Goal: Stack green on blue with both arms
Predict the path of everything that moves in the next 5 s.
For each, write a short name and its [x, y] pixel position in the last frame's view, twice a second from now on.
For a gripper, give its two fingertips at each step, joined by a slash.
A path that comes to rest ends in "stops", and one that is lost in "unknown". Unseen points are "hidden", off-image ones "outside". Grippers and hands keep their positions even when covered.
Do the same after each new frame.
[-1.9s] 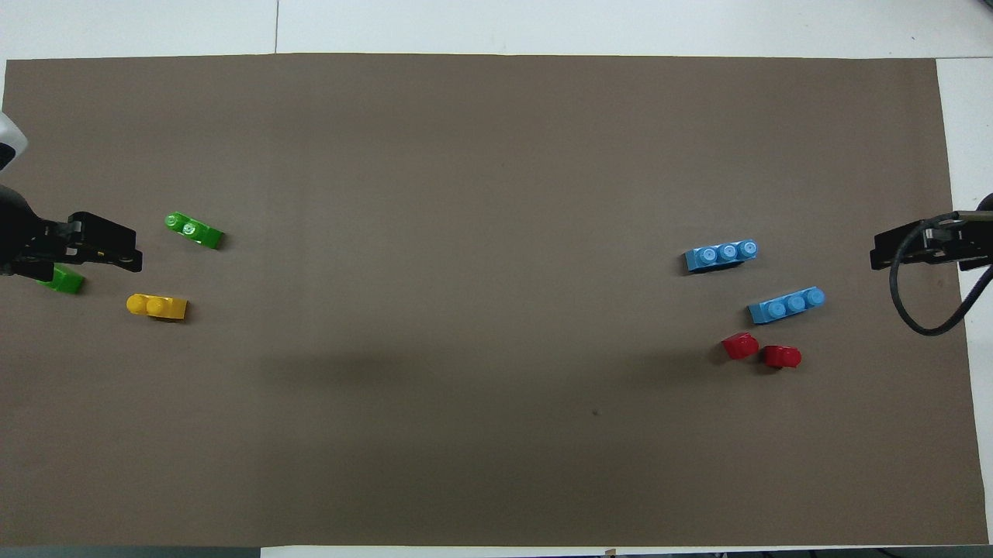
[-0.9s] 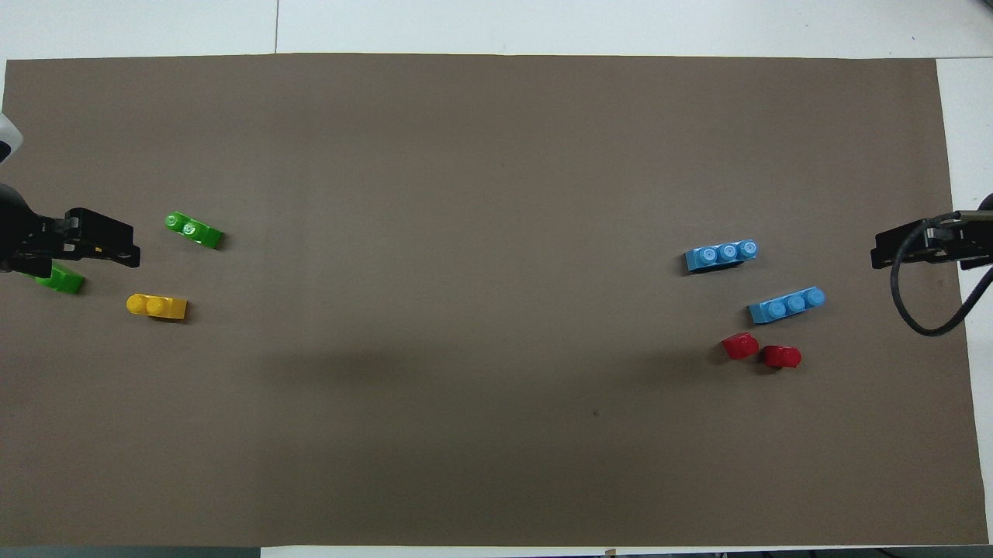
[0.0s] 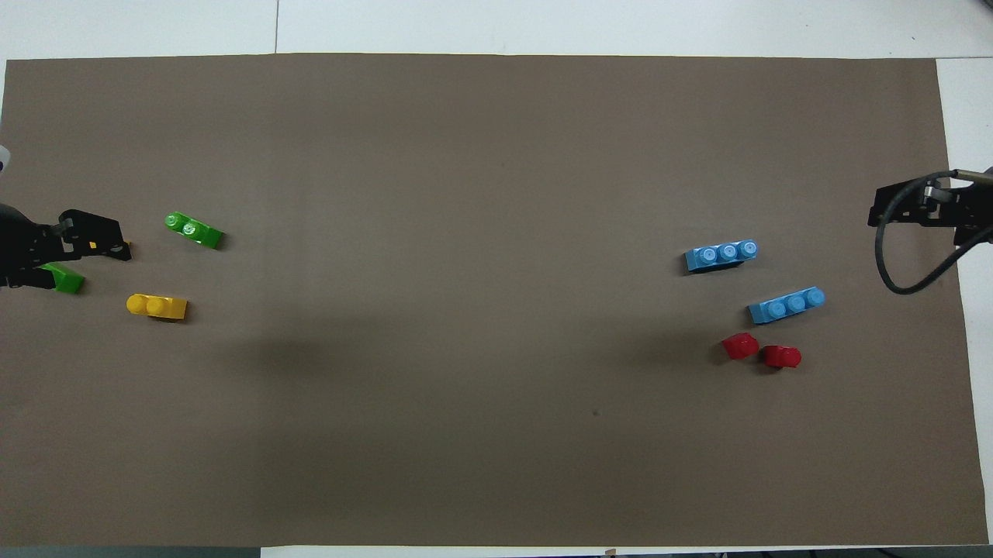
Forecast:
robot's left gripper: [120, 251]/[49, 278] [151, 233]/[91, 267] [167, 209]/[122, 254] [177, 193]/[147, 243] [181, 188]/[157, 239] [185, 198]/[165, 248] [186, 200]/[169, 245] [185, 211]/[178, 229] [187, 211]/[180, 229] [183, 210]/[175, 231] [193, 216]/[186, 238]
robot's right gripper: [955, 234]/[875, 215] [860, 227]/[815, 172] [795, 231]/[777, 168] [774, 245]/[760, 186] [760, 256]/[744, 201] [757, 267]/[740, 214] [753, 269]/[740, 216] [749, 272]/[739, 220] [744, 273]/[736, 224] [737, 263]/[732, 236] [736, 252]/[732, 232]

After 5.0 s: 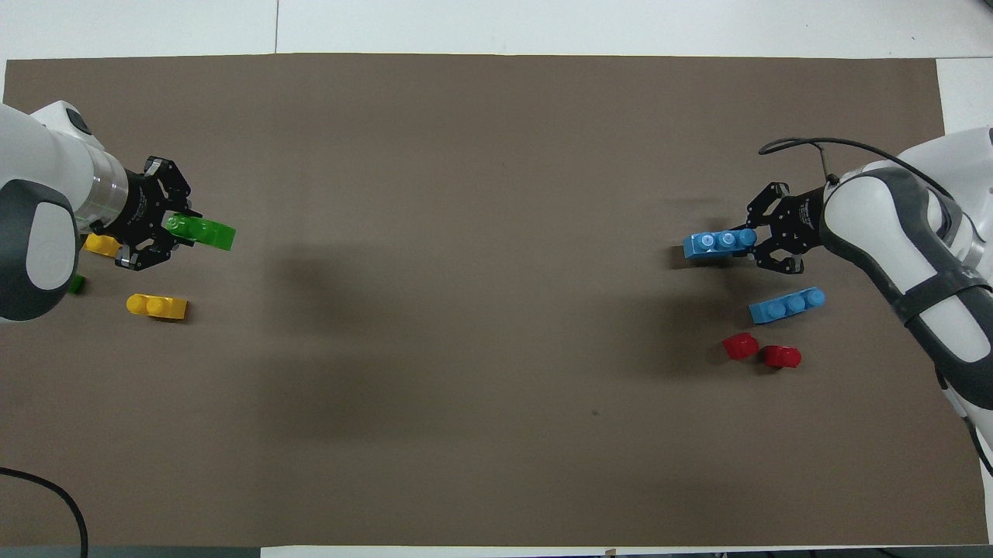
green toy brick: [200, 231] [229, 230] [270, 232] [303, 238] [331, 244] [383, 268] [416, 295] [438, 318] [440, 321] stops
blue toy brick: [720, 243] [686, 208] [559, 216] [482, 258] [458, 306] [465, 314] [464, 321] stops
robot's left gripper: [192, 216]/[185, 238] [217, 217]/[214, 240] [256, 221]/[256, 245] [287, 227]/[288, 250] [314, 233]/[315, 257] [370, 257]/[371, 280] [404, 283]/[404, 305] [424, 304]/[424, 326] [428, 308]/[427, 329] stops
robot's right gripper: [735, 253]/[732, 233] [712, 215]/[706, 192] [581, 230]/[579, 206] [501, 274]/[501, 251] [479, 315]/[478, 293] [486, 323]/[486, 302] [481, 331]/[482, 310] stops

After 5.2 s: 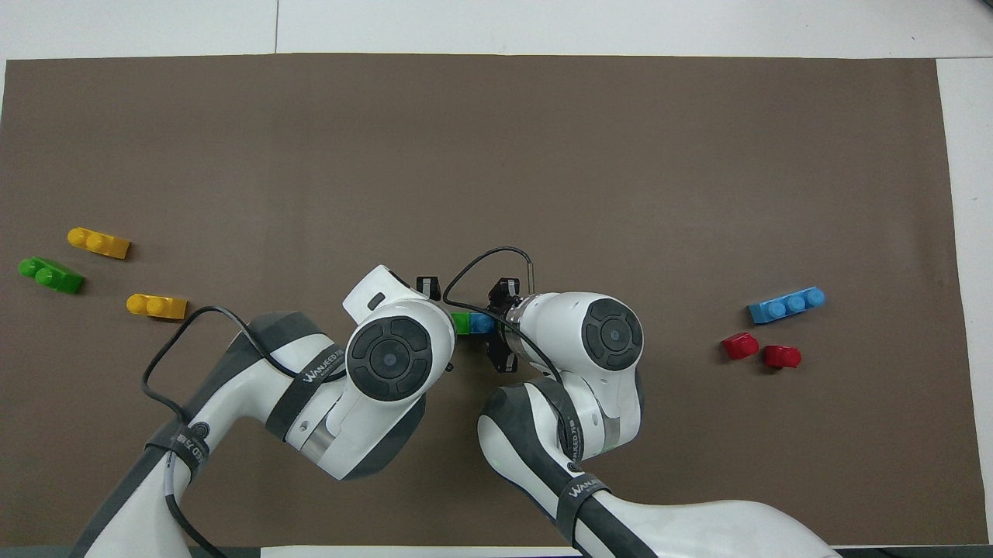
robot's left gripper: [433, 310]/[434, 330] [438, 311]/[438, 332] [428, 294]/[430, 335] [390, 254]/[393, 313] [315, 230]/[312, 290] [273, 224]/[247, 281] [221, 223]/[170, 266] [194, 236]/[124, 256] [178, 246]/[105, 260] [148, 258]/[67, 270] [142, 261]/[62, 275]
robot's right gripper: [483, 332]/[484, 312] [484, 332]/[484, 312] [485, 333]/[486, 311] [492, 343]/[498, 295] [525, 330]/[529, 280] [590, 315]/[578, 258] [700, 302]/[662, 251] [789, 286]/[731, 252] [854, 288]/[783, 276] [912, 276]/[835, 269] [928, 262]/[849, 254]

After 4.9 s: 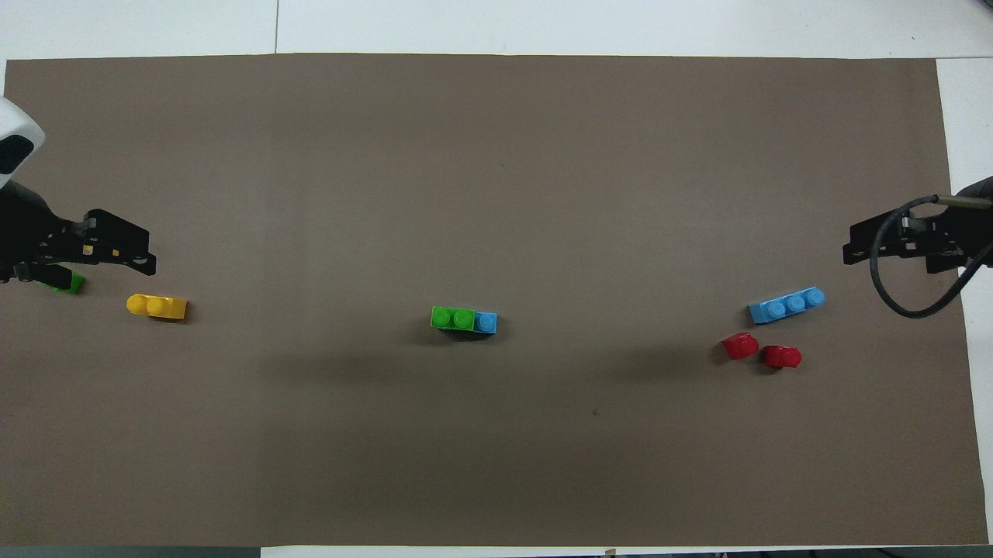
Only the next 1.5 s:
robot's left gripper: [145, 264]/[65, 278] [141, 255]/[62, 266] [140, 256]/[59, 265] [135, 251]/[55, 255]
robot's right gripper: [928, 263]/[849, 255] [928, 262]/[850, 253] [944, 260]/[862, 254] [945, 253]/[863, 248]

